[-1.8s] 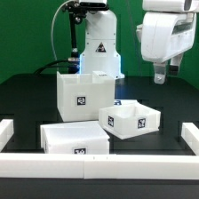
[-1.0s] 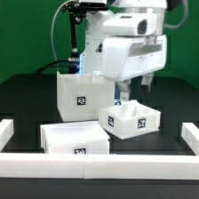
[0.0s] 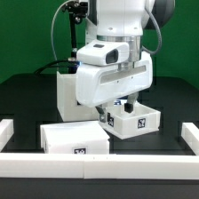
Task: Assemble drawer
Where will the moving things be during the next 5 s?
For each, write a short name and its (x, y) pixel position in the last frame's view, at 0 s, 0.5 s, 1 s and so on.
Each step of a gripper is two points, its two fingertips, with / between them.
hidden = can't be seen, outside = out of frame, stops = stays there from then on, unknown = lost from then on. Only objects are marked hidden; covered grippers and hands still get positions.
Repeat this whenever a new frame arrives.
small white drawer tray: (130, 120) (128, 108) (126, 96) (121, 84) (104, 76) (82, 70) (50, 72) (23, 84) (21, 95) (24, 103) (21, 113)
gripper: (107, 119)/(126, 111) (106, 124)/(122, 117) (117, 117)/(118, 116) (106, 86)/(107, 85) (99, 82)/(100, 82) (59, 73)/(60, 72) (53, 77)/(53, 76) (20, 88)/(20, 87) (17, 104)/(17, 103) (21, 113)/(21, 112) (20, 118)/(22, 109)

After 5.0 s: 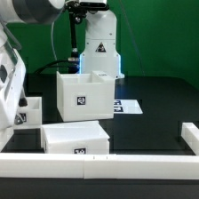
gripper: (20, 118)/(22, 109) (19, 106)/(26, 88) (38, 101)/(48, 83) (34, 100)/(47, 83) (38, 102)/(61, 87) (42, 103)/(71, 92) (46, 107)/(77, 96) (56, 115)/(89, 108) (53, 122)/(86, 115) stops

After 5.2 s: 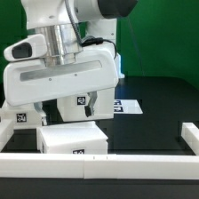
white drawer with round knob: (72, 141) (72, 141) (73, 142) (73, 142) (72, 142) (64, 137) (62, 135) (71, 133) (69, 133) (63, 132) (63, 132)
gripper: (51, 123)/(84, 116) (47, 127)/(80, 121) (48, 134)/(81, 128) (49, 141)/(82, 134) (59, 139)/(72, 136) (46, 135)/(54, 132) (42, 135)/(49, 131) (48, 135)/(52, 132) (39, 138)/(43, 134) (36, 140)/(37, 136) (32, 141)/(32, 137)

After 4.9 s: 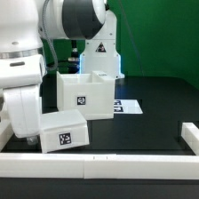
white drawer with round knob: (63, 131) (63, 134) stops
gripper: (32, 141)/(32, 137) (33, 142)/(32, 137) (28, 131)/(26, 120) (36, 102)/(37, 95) (29, 97)/(34, 92) (24, 87)/(37, 86) (19, 84)/(50, 86) (30, 84)/(64, 84) (66, 82)/(91, 82) (74, 83)/(95, 84) (82, 73)/(99, 78)

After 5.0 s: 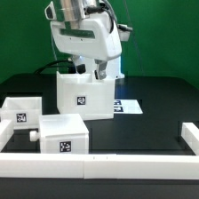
large white drawer housing: (86, 96) (86, 96) (86, 96) (86, 96) (86, 96) (87, 97) (87, 97) (87, 97) (87, 97) (87, 97) (91, 99)
gripper: (82, 73)/(99, 78) (87, 72)/(99, 79) (89, 75)/(100, 82) (97, 76)/(98, 85) (98, 77)/(101, 86) (110, 78)/(114, 87) (111, 68)/(120, 76) (113, 69)/(123, 76) (92, 85)/(107, 94) (89, 99)/(104, 108) (96, 101)/(104, 106)

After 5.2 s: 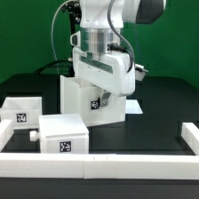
large white drawer housing: (93, 100) (91, 99) (106, 90) (111, 88) (116, 89) (122, 90) (131, 90) (129, 88) (133, 84) (133, 90) (134, 95)
gripper: (99, 103)/(101, 105) (100, 104)/(101, 104) (125, 88)/(127, 88) (130, 83)/(133, 83) (137, 83)/(140, 83) (147, 79)/(150, 79) (153, 84)/(156, 83) (152, 92)/(155, 92) (155, 89)/(158, 89) (157, 90)/(160, 90) (146, 89)/(170, 91)

